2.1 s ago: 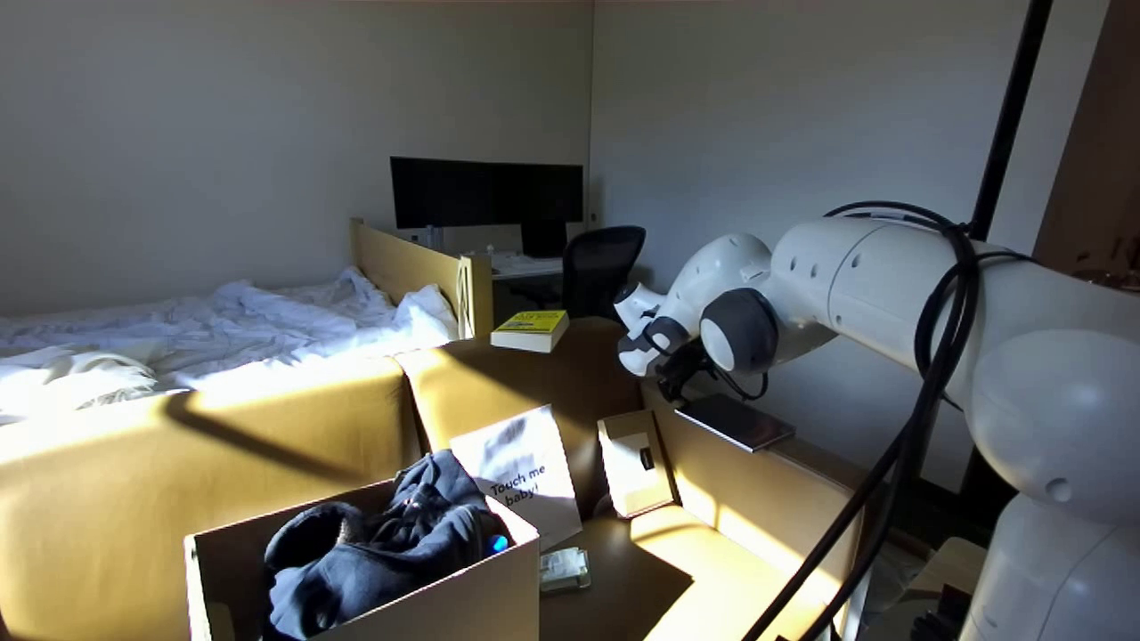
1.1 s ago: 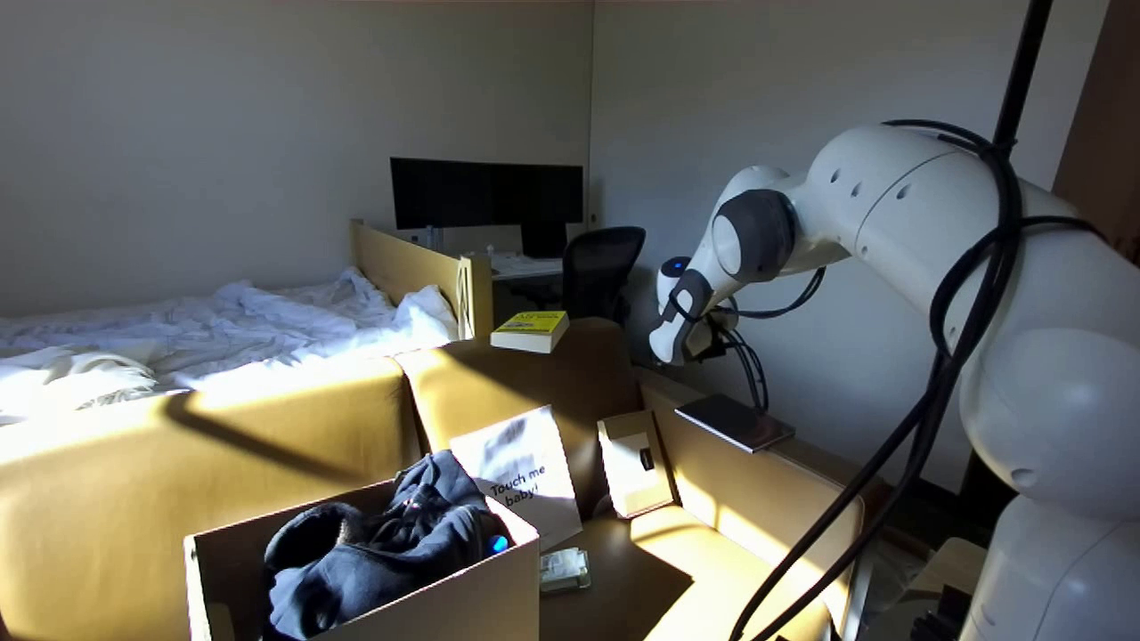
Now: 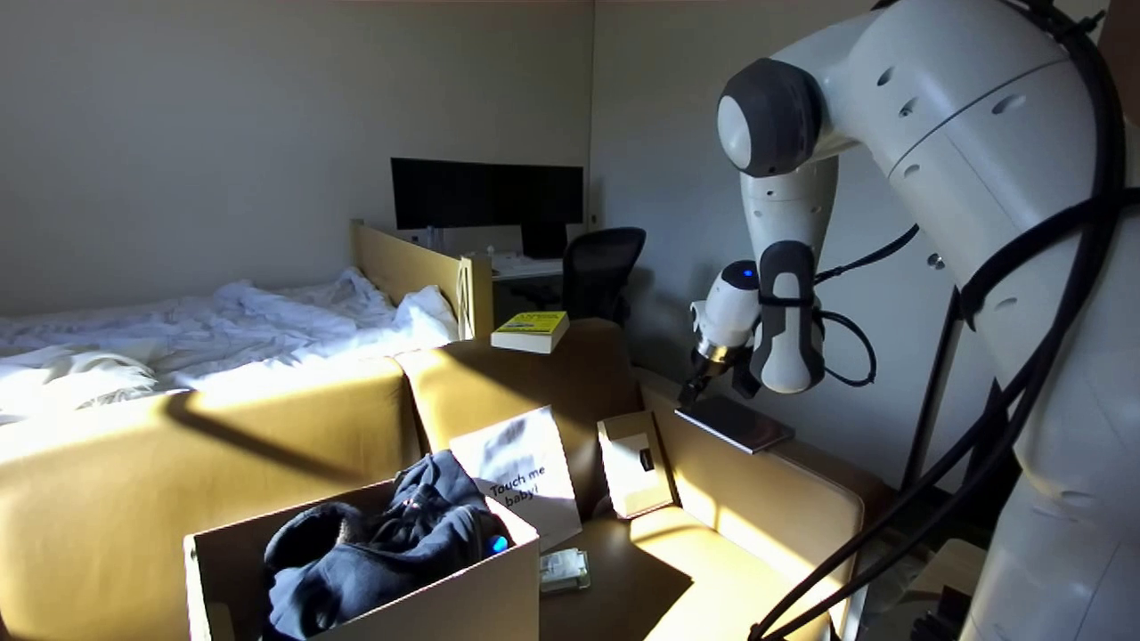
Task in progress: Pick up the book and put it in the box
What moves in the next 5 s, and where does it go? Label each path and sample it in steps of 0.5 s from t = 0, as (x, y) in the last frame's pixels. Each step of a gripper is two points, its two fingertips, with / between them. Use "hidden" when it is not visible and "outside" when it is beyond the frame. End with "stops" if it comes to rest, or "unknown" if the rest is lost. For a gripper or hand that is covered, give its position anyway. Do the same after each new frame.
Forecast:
gripper: (706, 380)/(685, 406) (700, 384)/(684, 416) (704, 393)/(686, 425) (671, 467)/(646, 494) (658, 466)/(623, 474) (668, 409)/(630, 421) (703, 412)/(670, 433) (709, 407)/(685, 437) (696, 401)/(677, 433) (703, 400)/(687, 428) (701, 407)/(694, 421)

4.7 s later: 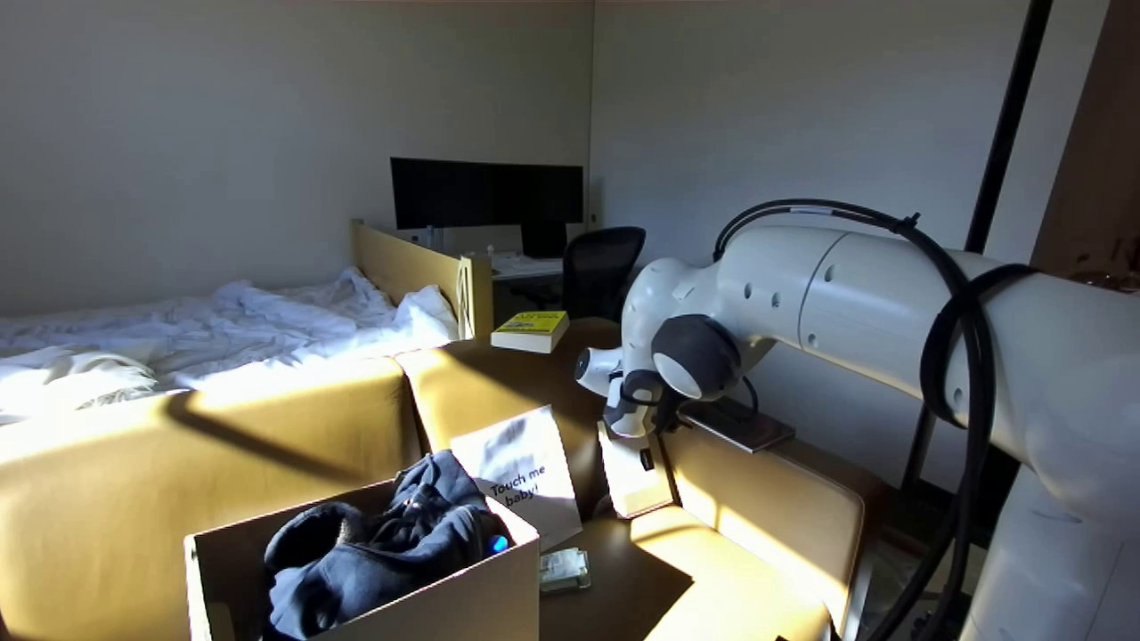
dark-covered book: (734, 422) (732, 422) (723, 419) (713, 416) (677, 406) (625, 393) (575, 385) hidden hidden (612, 322) (595, 328)
gripper: (703, 402)/(690, 425) (700, 408)/(695, 417) (697, 408)/(695, 411) (681, 400)/(678, 403) (644, 385)/(641, 386) (619, 344)/(615, 346) (560, 330)/(555, 331) (523, 353)/(517, 354) (568, 317)/(562, 317) (667, 234)/(662, 233) (637, 250)/(633, 249)

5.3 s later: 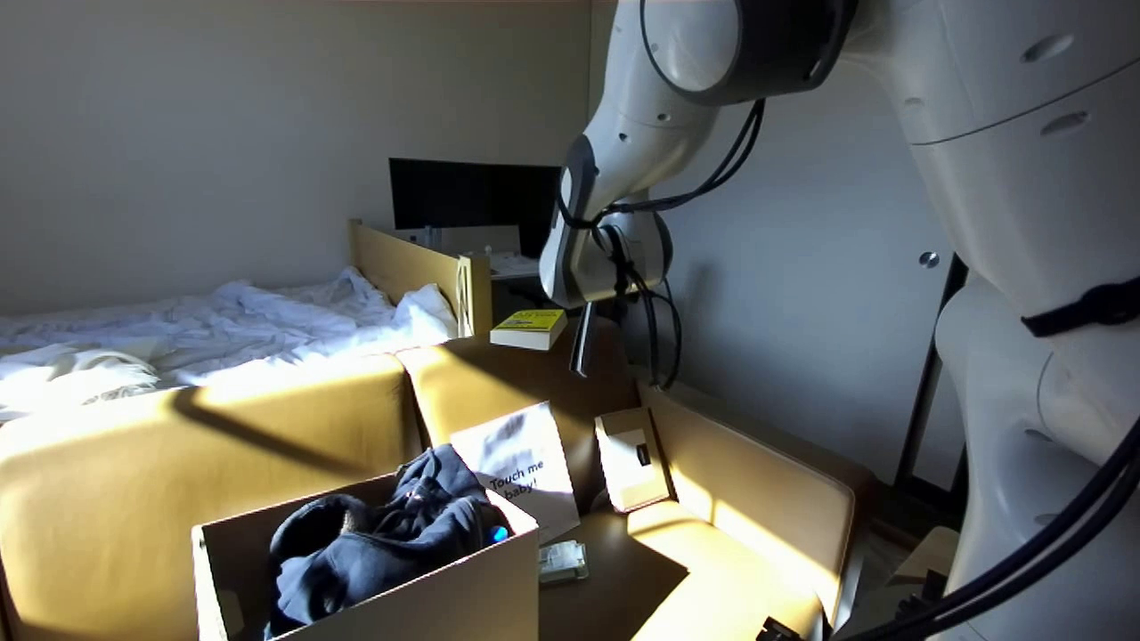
dark-covered book: (586, 331) (541, 400) (543, 422) (548, 440) (490, 432) (428, 422) (425, 442) (436, 470) (434, 501) (422, 522) (422, 522)
gripper: (596, 285)/(591, 284) (533, 358)/(528, 358) (533, 381)/(529, 382) (523, 395)/(518, 396) (470, 359)/(465, 361) (348, 376)/(341, 379) (414, 384)/(409, 387) (409, 436)/(403, 440) (390, 449)/(360, 471) (363, 408)/(309, 451) (456, 328)/(397, 350)

